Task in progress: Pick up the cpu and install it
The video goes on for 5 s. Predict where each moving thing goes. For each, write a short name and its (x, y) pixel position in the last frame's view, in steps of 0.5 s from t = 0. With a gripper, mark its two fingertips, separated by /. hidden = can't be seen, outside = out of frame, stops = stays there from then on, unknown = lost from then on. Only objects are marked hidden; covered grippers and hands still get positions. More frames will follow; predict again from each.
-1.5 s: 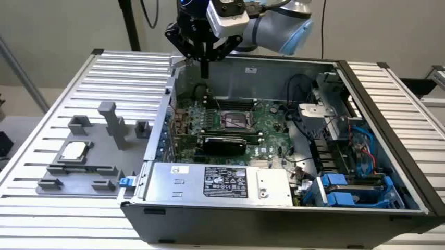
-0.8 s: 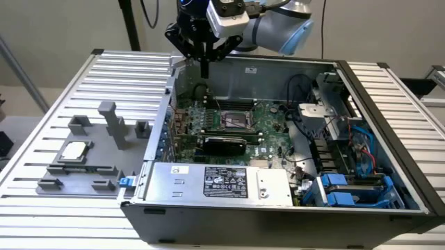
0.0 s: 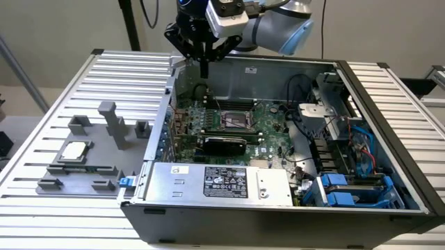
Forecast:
gripper: (205, 78)/(205, 78) (196, 79)/(196, 79) (184, 80)/(184, 80) (172, 82)/(172, 82) (159, 84)/(159, 84) (147, 85)/(146, 85) (134, 86)/(134, 86) (121, 86)/(121, 86) (108, 87)/(107, 87) (94, 87)/(94, 87) (81, 88)/(81, 88)

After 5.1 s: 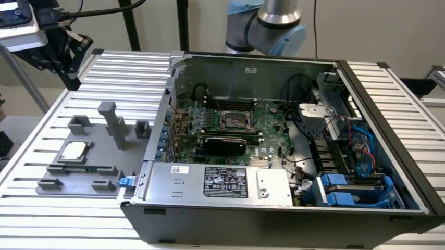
gripper: (79, 89)/(79, 89) (68, 92)/(67, 92) (56, 95)/(56, 95) (46, 97)/(46, 97) (45, 98)/(45, 98) (45, 99)/(45, 99) (45, 99)/(45, 99) (45, 99)/(45, 99) (45, 99)/(45, 99) (49, 100)/(41, 99) (54, 99)/(34, 98)

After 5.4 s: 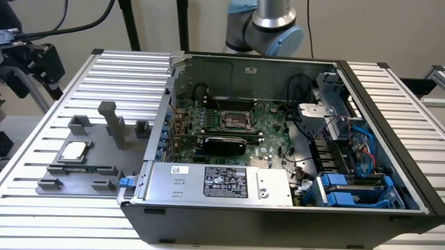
gripper: (57, 99)/(30, 97) (60, 98)/(25, 96) (61, 98)/(25, 96) (62, 101)/(28, 99) (65, 105)/(30, 103) (67, 108)/(33, 107) (69, 112)/(35, 110) (71, 115)/(38, 113) (72, 118)/(40, 117) (74, 121)/(42, 120) (76, 124)/(44, 123)

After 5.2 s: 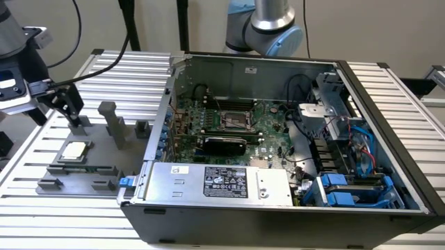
gripper: (77, 126)/(45, 124) (78, 128)/(47, 127) (80, 131)/(49, 130) (81, 134)/(51, 133) (83, 137)/(53, 135) (84, 139)/(55, 138) (85, 142)/(56, 141) (85, 144)/(56, 143) (85, 145)/(56, 144) (85, 147)/(57, 146) (86, 149)/(57, 148)

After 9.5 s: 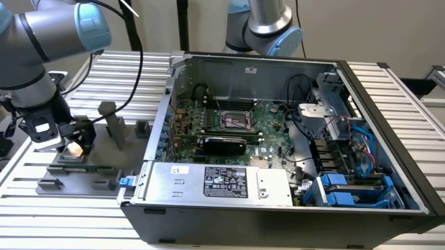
silver square CPU: (74, 151) (74, 151) (74, 151) (72, 148) (70, 145) (68, 143) (66, 140) (62, 133) (58, 127) (56, 120) (58, 113)
gripper: (88, 153)/(63, 151) (87, 153)/(63, 151) (86, 153)/(65, 152) (85, 153)/(66, 152) (85, 153)/(66, 152) (84, 150)/(64, 149) (80, 144)/(60, 143) (76, 138)/(56, 137) (73, 131)/(52, 130) (71, 124)/(49, 123) (73, 117)/(50, 116)

